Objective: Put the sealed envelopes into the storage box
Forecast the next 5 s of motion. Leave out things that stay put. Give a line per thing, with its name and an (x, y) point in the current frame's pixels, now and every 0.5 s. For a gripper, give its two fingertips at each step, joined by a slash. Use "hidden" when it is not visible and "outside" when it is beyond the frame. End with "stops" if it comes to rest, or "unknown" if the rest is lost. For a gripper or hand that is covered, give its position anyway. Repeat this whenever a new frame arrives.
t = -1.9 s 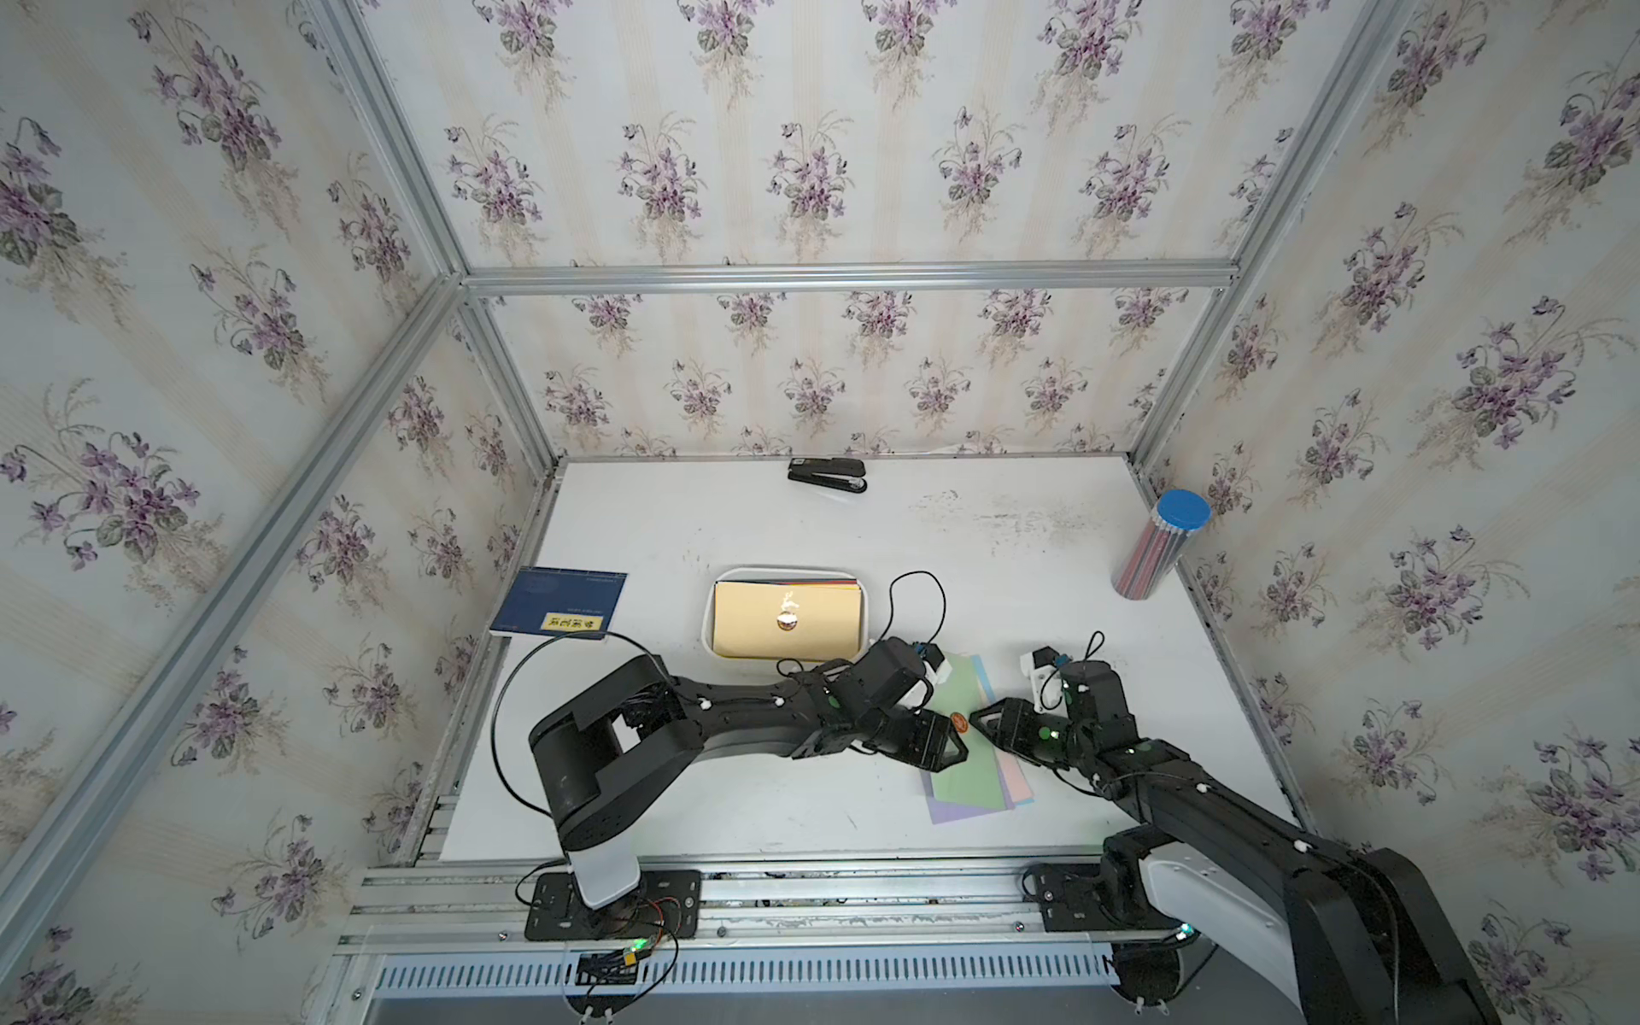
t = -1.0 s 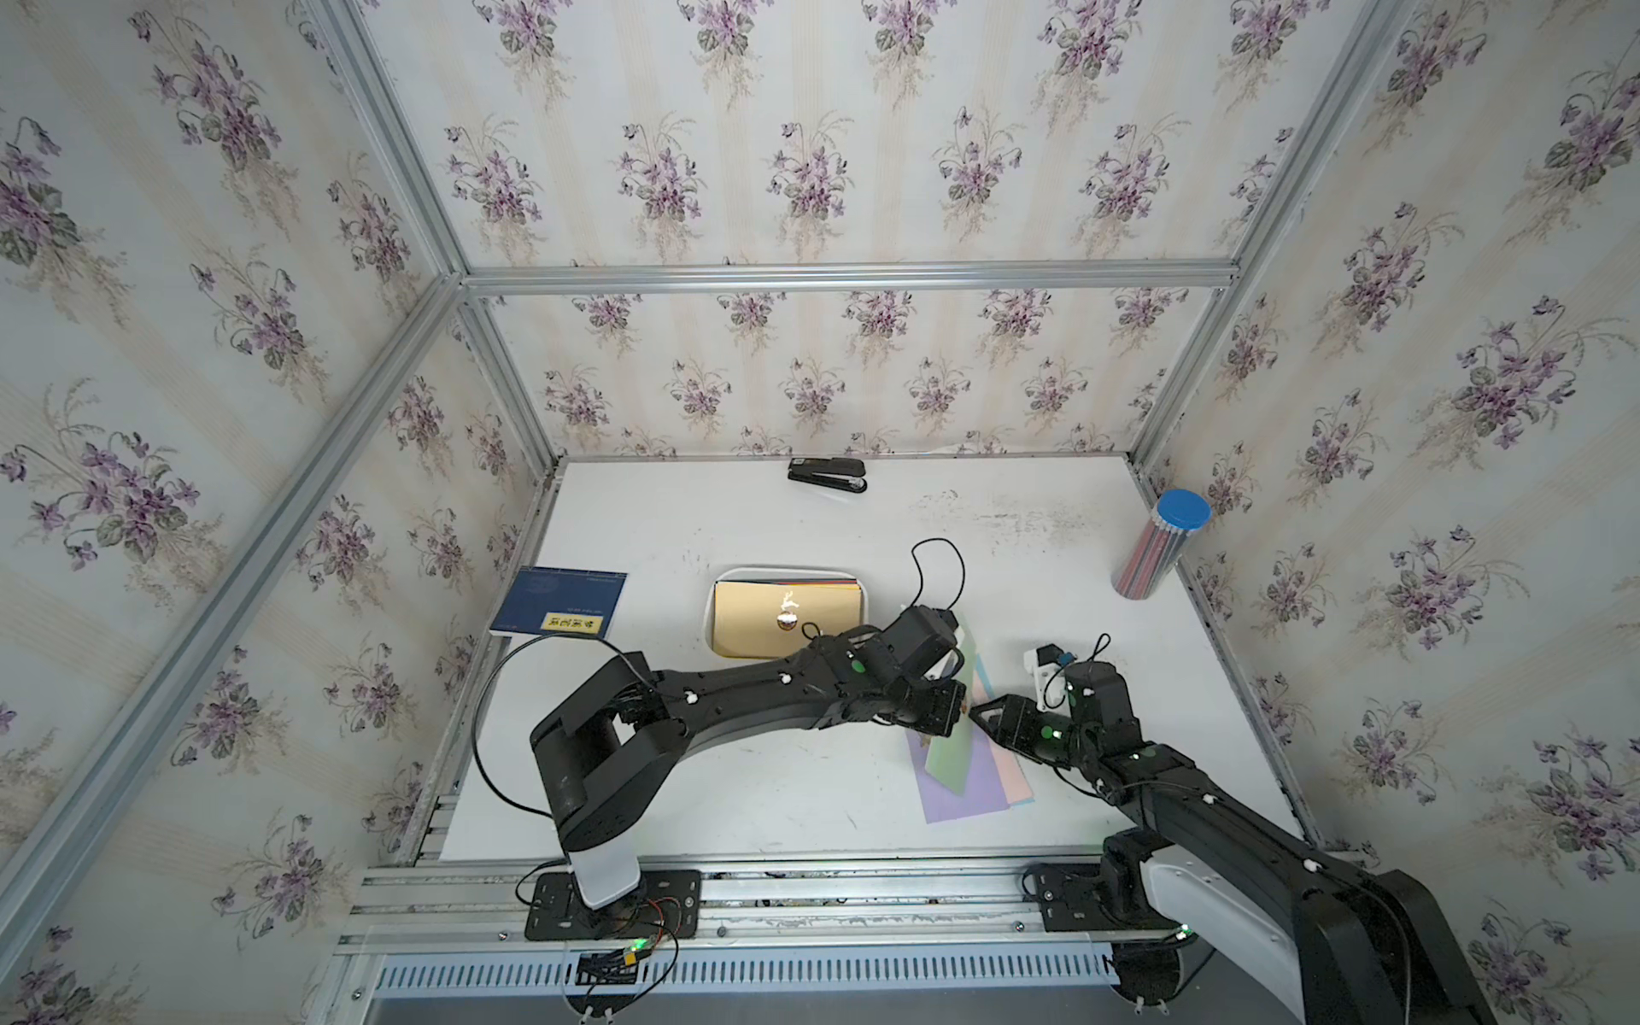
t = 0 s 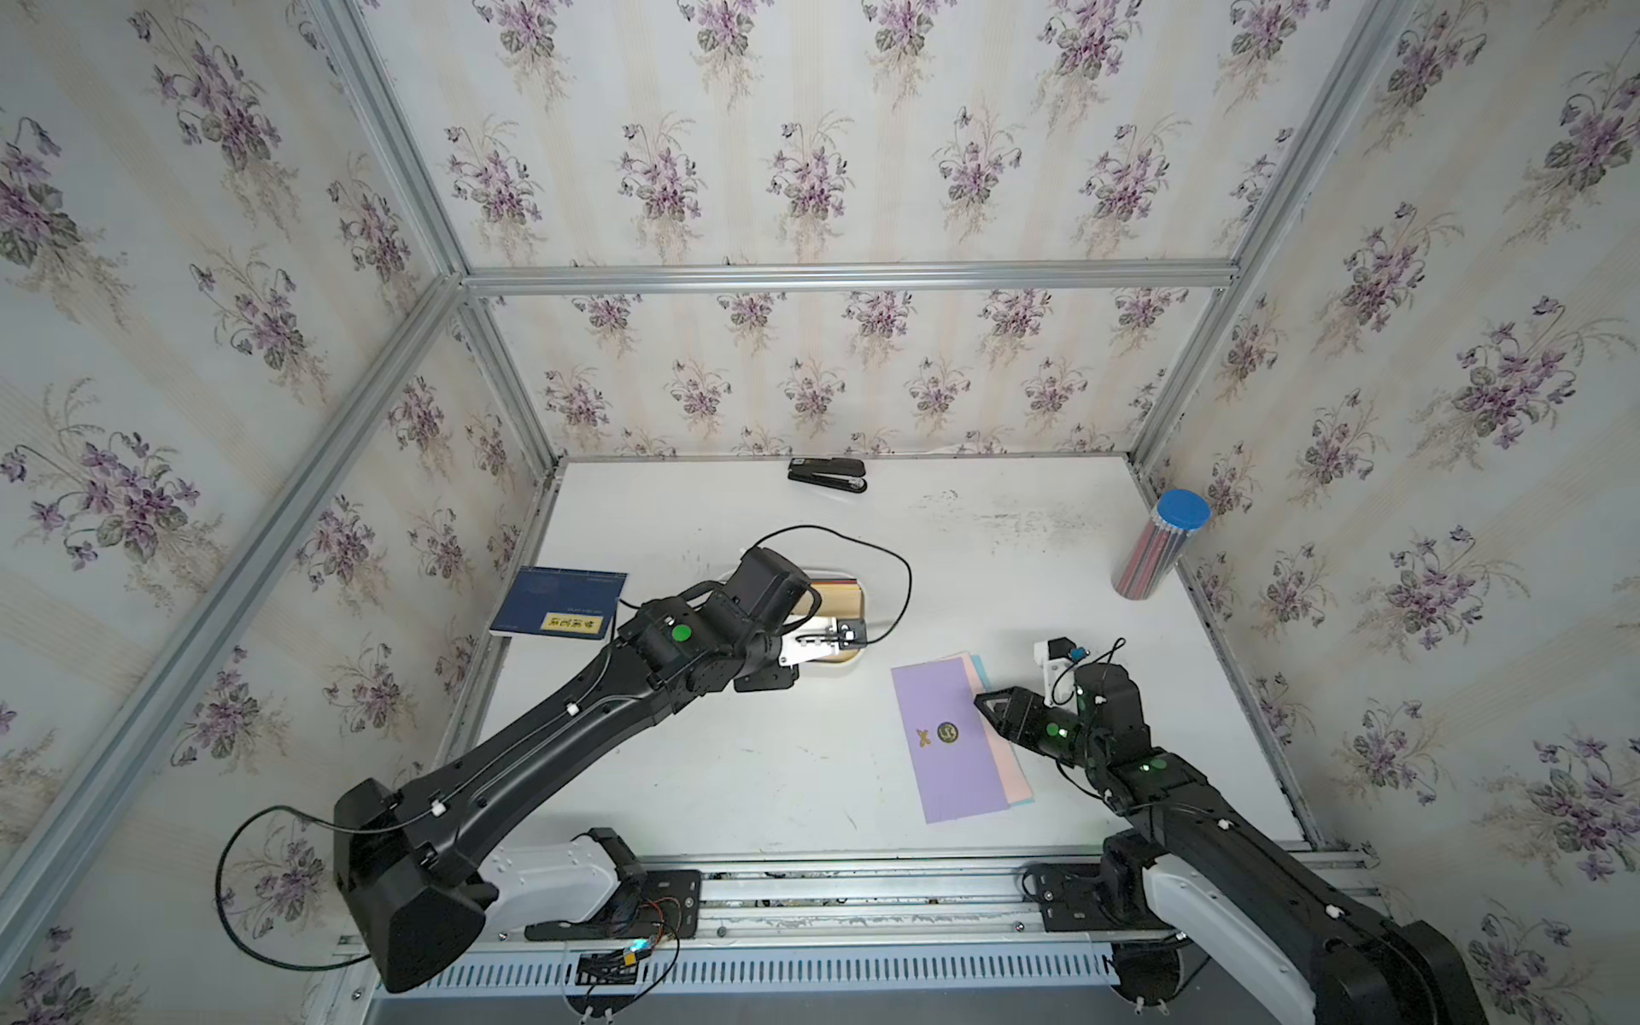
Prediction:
green envelope: (787, 653) (766, 664) (758, 741) (758, 741) (758, 741) (758, 741) (758, 741) (757, 741) (754, 741) (753, 739) (764, 704)
robot's left gripper: (787, 633)/(788, 638) (767, 621)/(767, 624) (759, 616)/(763, 632) (701, 685)/(733, 687) (682, 752)/(713, 743) (686, 762)/(714, 751) (687, 767)/(714, 757) (687, 769)/(713, 758) (687, 769)/(713, 758) (687, 769)/(714, 759) (701, 700)/(731, 691)
robot's right gripper: (977, 699)/(995, 708) (977, 699)/(994, 708) (975, 687)/(995, 695) (915, 689)/(936, 690) (841, 705)/(865, 710) (834, 711)/(856, 718) (817, 712)/(838, 720) (810, 704)/(829, 714) (807, 702)/(821, 711) (813, 716)/(826, 723) (819, 700)/(820, 700)

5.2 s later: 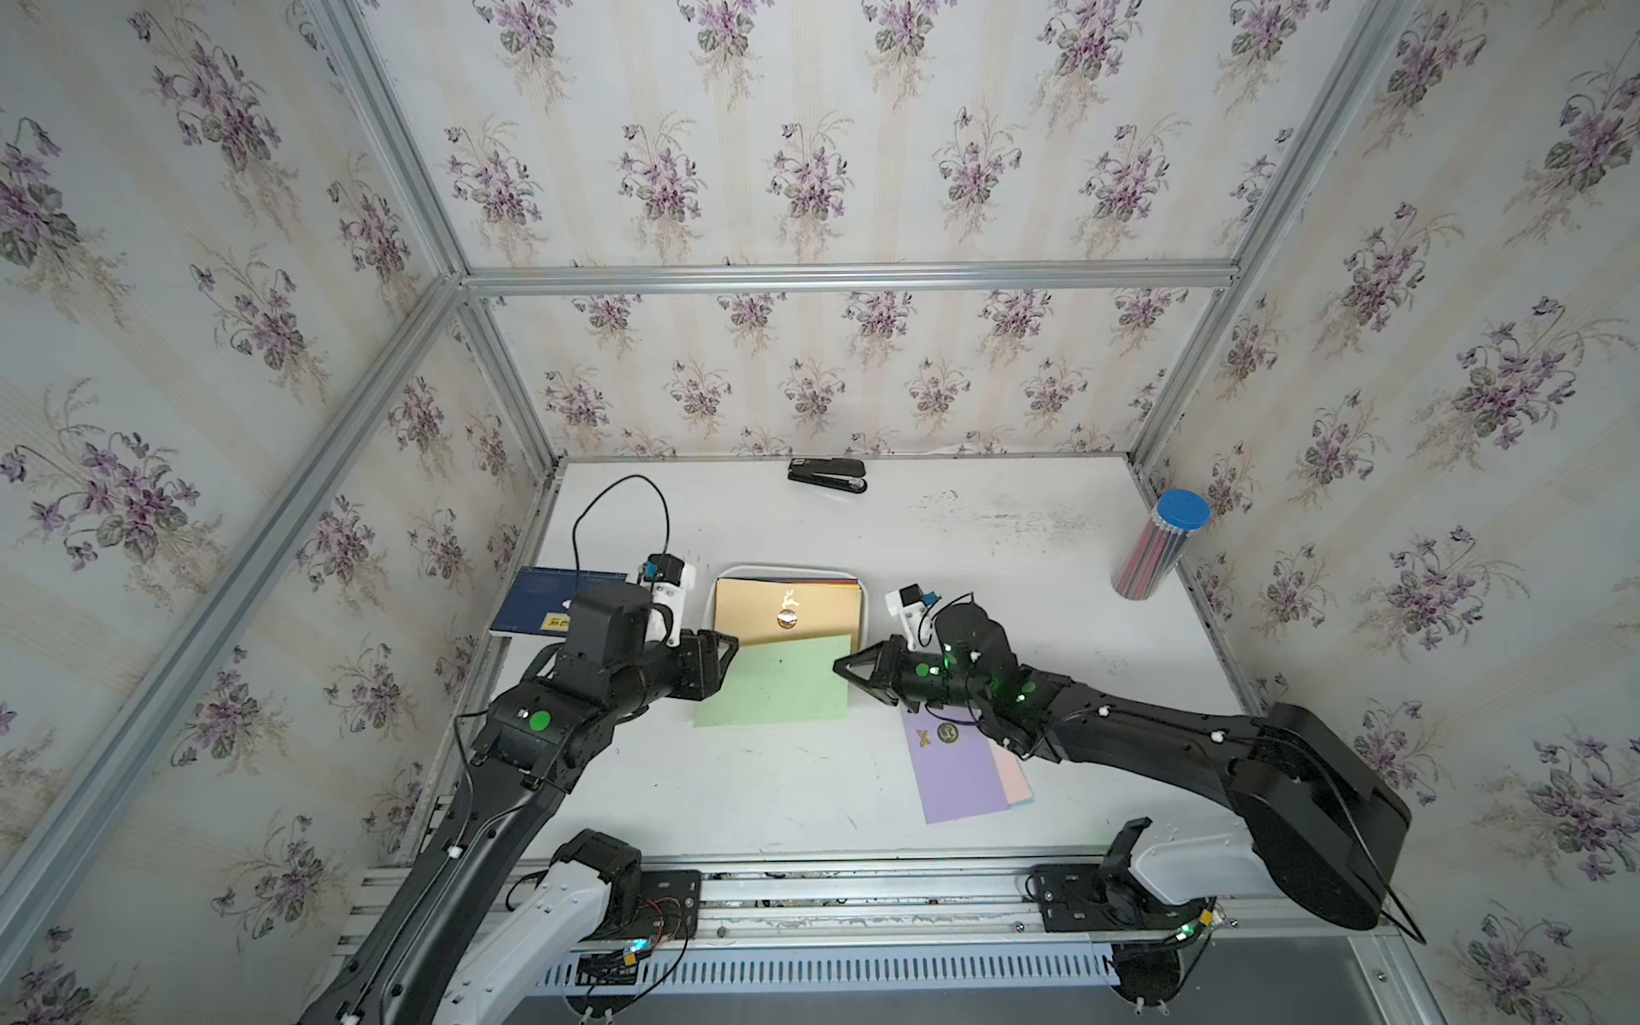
green envelope: (771, 682) (812, 646) (810, 648) (810, 649) (800, 650) (791, 630) (784, 615) (784, 618) (784, 635) (787, 620) (787, 620)
robot's left gripper: (704, 640)/(738, 643) (769, 665)/(779, 716) (806, 656)/(808, 698) (803, 641)/(806, 669) (792, 639)/(792, 640) (777, 623)/(777, 624) (791, 622)/(791, 623) (786, 621)/(786, 622) (784, 618)/(782, 632) (771, 558)/(775, 583) (724, 531)/(756, 552)
robot's right gripper: (836, 664)/(837, 665) (871, 631)/(871, 633) (872, 636)/(872, 637) (872, 637)/(873, 639) (876, 607)/(882, 627) (960, 646)/(970, 661) (970, 654)/(982, 666) (973, 659)/(986, 670) (973, 664)/(986, 675) (972, 670)/(984, 680) (977, 677)/(993, 687)

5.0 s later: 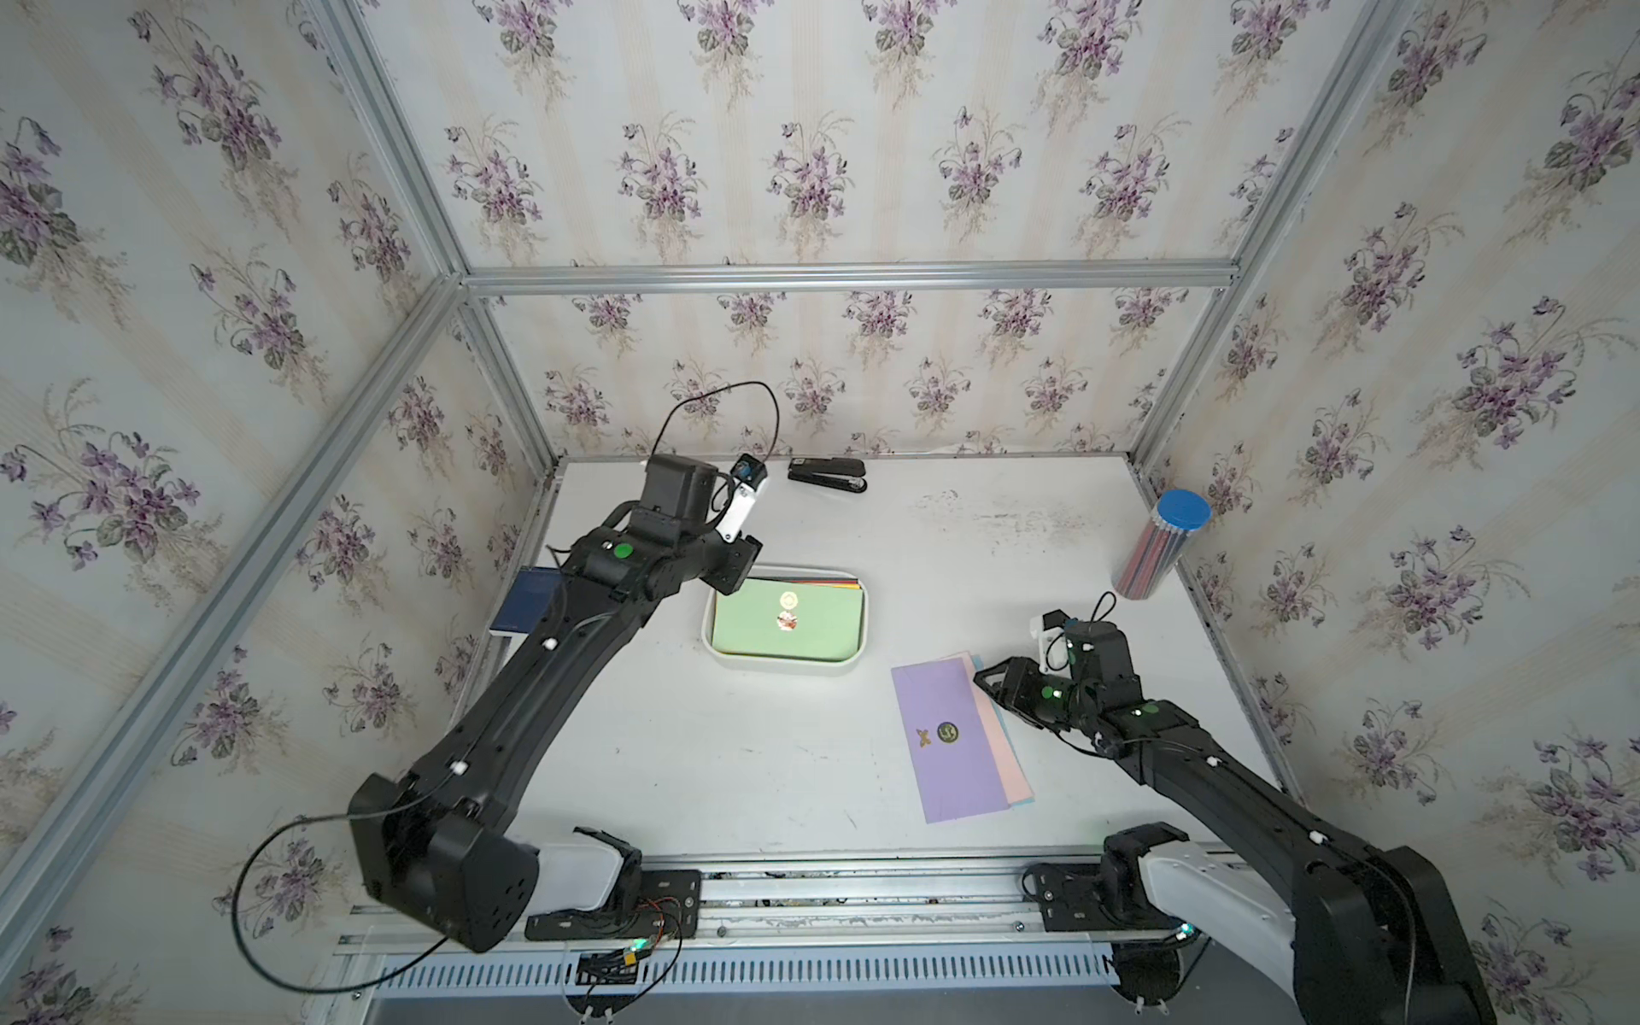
purple envelope: (951, 738) (951, 738) (951, 738) (952, 737) (953, 736) (951, 734) (947, 737) (947, 743) (914, 712) (829, 635) (782, 607)
robot's left gripper: (724, 531)/(756, 552) (621, 590)/(690, 580) (785, 739)/(829, 745) (875, 759)/(916, 765) (911, 756)/(948, 758) (918, 751)/(954, 753) (927, 740)/(962, 743) (946, 731)/(963, 734) (925, 698)/(927, 698) (833, 611)/(834, 613) (778, 608)/(778, 610)
robot's right gripper: (977, 677)/(993, 687) (979, 696)/(996, 705) (970, 704)/(988, 712) (967, 711)/(985, 719) (960, 709)/(975, 716) (960, 709)/(974, 715) (958, 710)/(972, 716) (957, 712)/(970, 718) (961, 710)/(975, 717) stops

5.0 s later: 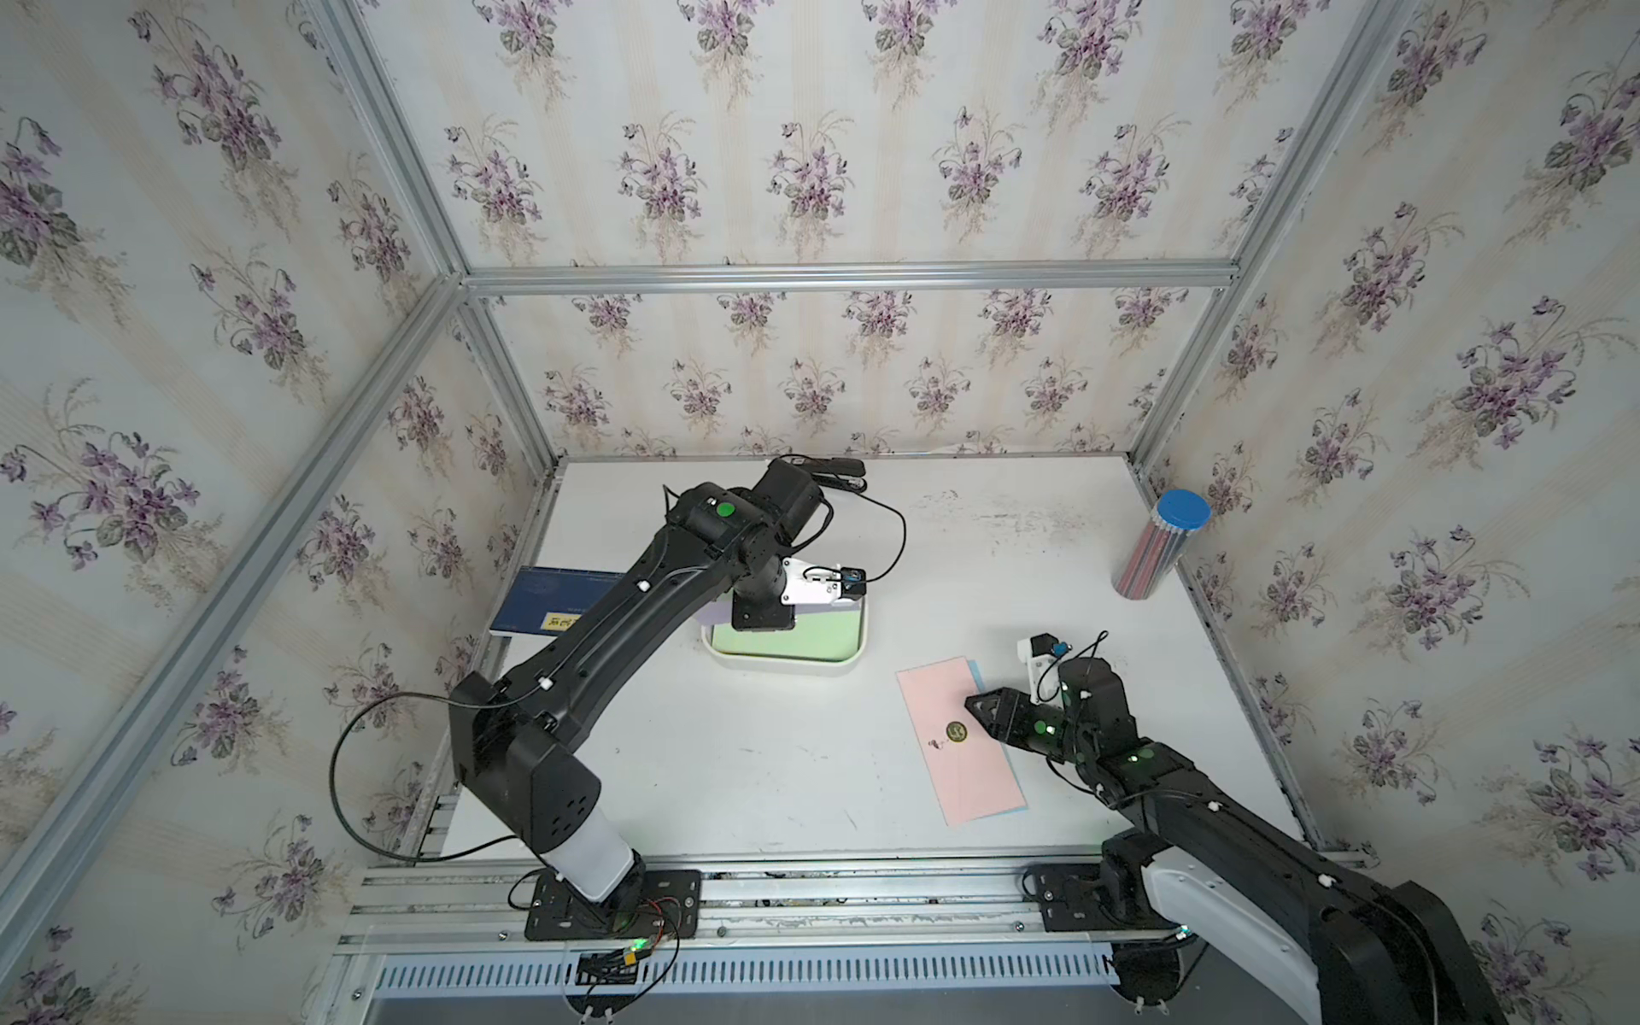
robot's left gripper: (778, 608)/(778, 609) (783, 627)/(783, 628) (784, 627)/(783, 631) (774, 584)/(773, 603) (735, 504)/(759, 533) (698, 609)/(743, 611) (804, 779)/(842, 782) (881, 776)/(916, 777) (902, 763)/(934, 764) stops
robot's right gripper: (967, 701)/(982, 707) (968, 701)/(982, 706) (968, 704)/(982, 710) (967, 706)/(982, 712) (967, 698)/(984, 705) (972, 707)/(992, 716) (970, 710)/(990, 719) (965, 715)/(983, 724) (958, 725)/(973, 734) stops

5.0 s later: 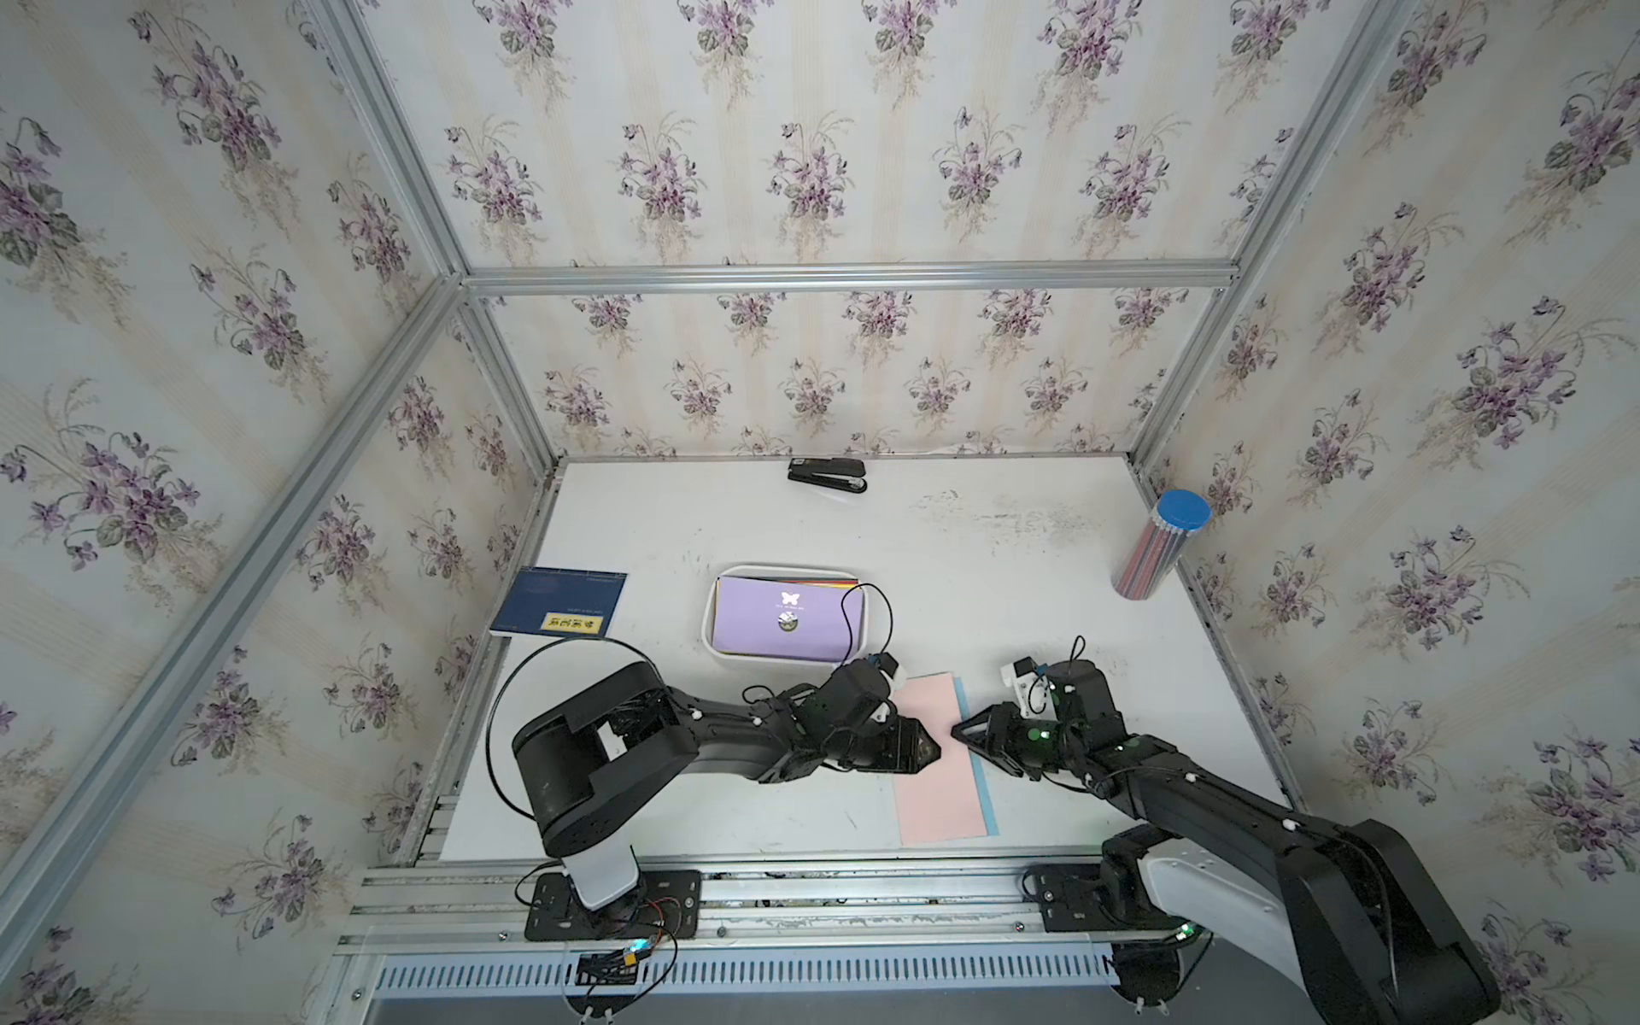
pink envelope: (935, 756) (933, 751) (933, 753) (932, 749) (927, 735) (932, 731) (940, 735) (940, 727) (931, 709) (920, 703) (915, 703)
robot's left gripper: (905, 755)/(938, 755) (908, 753)/(940, 754) (910, 753)/(941, 754) (904, 749)/(941, 750) (866, 761)/(908, 762) (901, 756)/(932, 755) (903, 755)/(934, 755) (903, 755)/(934, 755) (877, 739)/(915, 738) (871, 713)/(904, 710) (895, 700)/(906, 698)
robot's right gripper: (952, 732)/(963, 742) (946, 720)/(954, 729) (954, 730)/(958, 733) (956, 724)/(957, 725) (956, 710)/(957, 711) (954, 711)/(958, 715) (954, 715)/(965, 722) (963, 722)/(963, 722) (959, 684)/(960, 684) (947, 688)/(947, 689) (945, 693)/(945, 694)

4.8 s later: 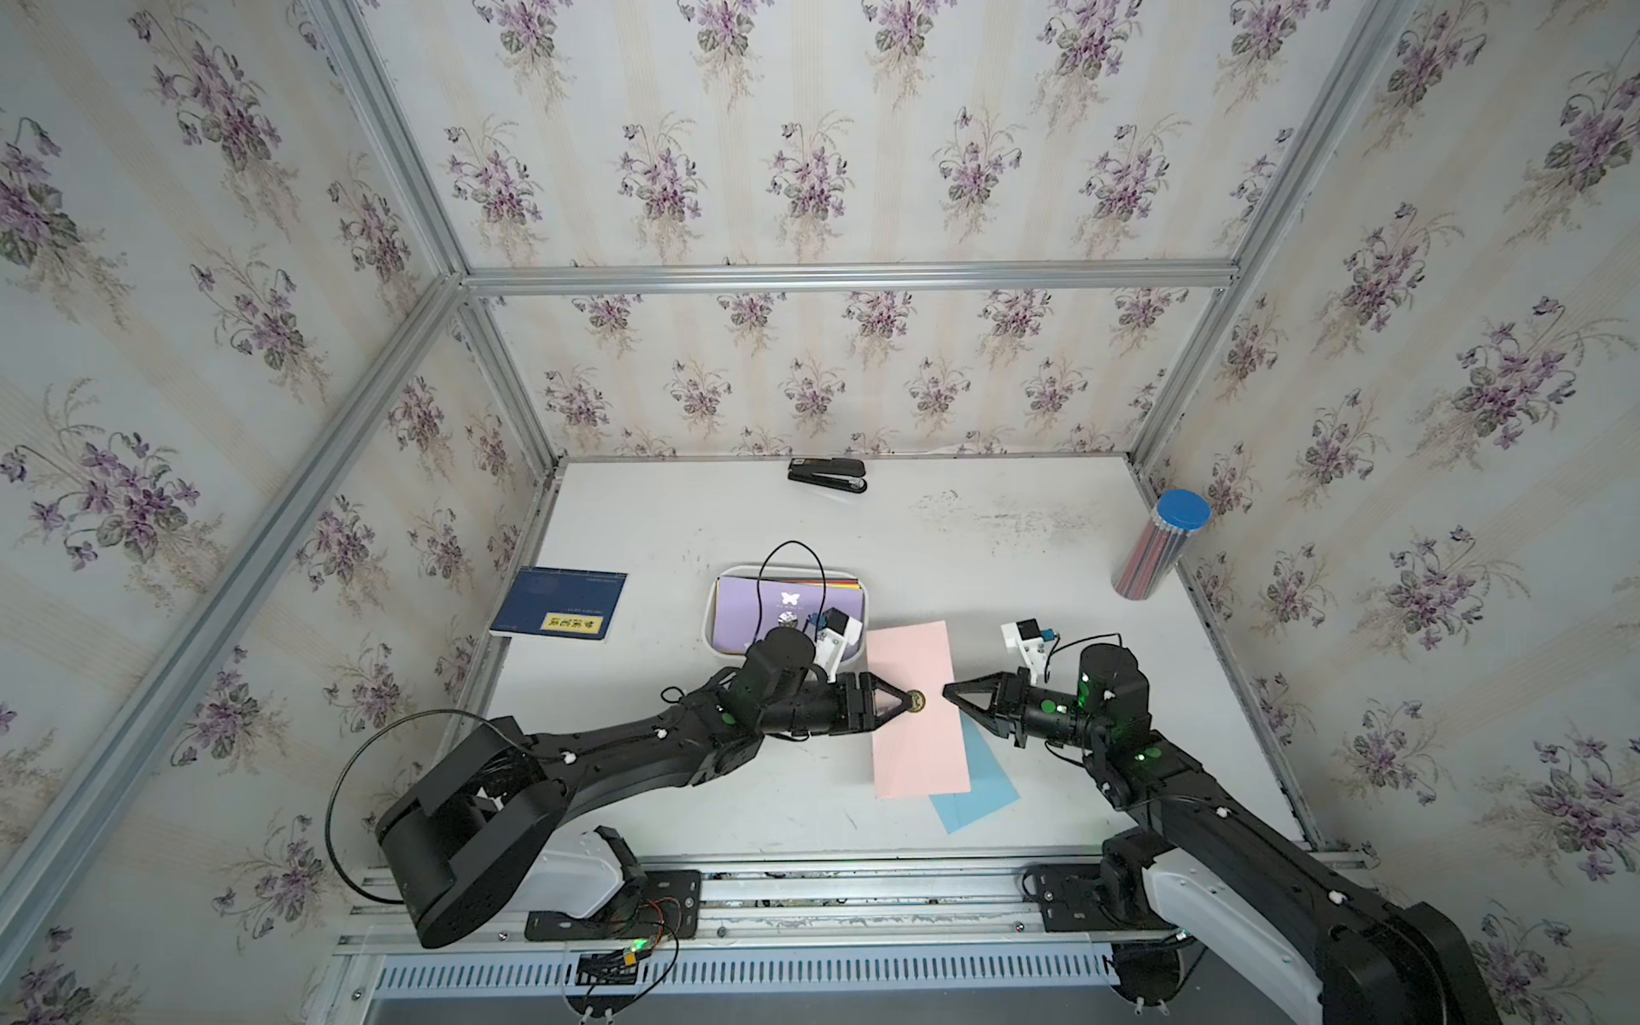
pink envelope: (917, 707) (913, 699) (833, 612) (766, 612) (779, 607) (785, 609) stops
robot's left gripper: (887, 707)/(911, 703) (899, 695)/(900, 695) (822, 605)/(823, 605) (769, 607)/(770, 608) (780, 599)/(780, 600) (782, 612)/(782, 613) (796, 604)/(796, 605) (797, 609)/(796, 613) (788, 560)/(790, 582) (751, 576)/(774, 591) (693, 647)/(747, 638)
robot's right gripper: (945, 690)/(945, 691) (945, 691)/(945, 693) (961, 686)/(971, 695) (966, 702)/(978, 710) (968, 702)/(980, 710) (969, 702)/(982, 709) (969, 705)/(982, 712) (969, 705)/(982, 712) (968, 705)/(982, 713) (974, 696)/(991, 705) (976, 709)/(994, 719)

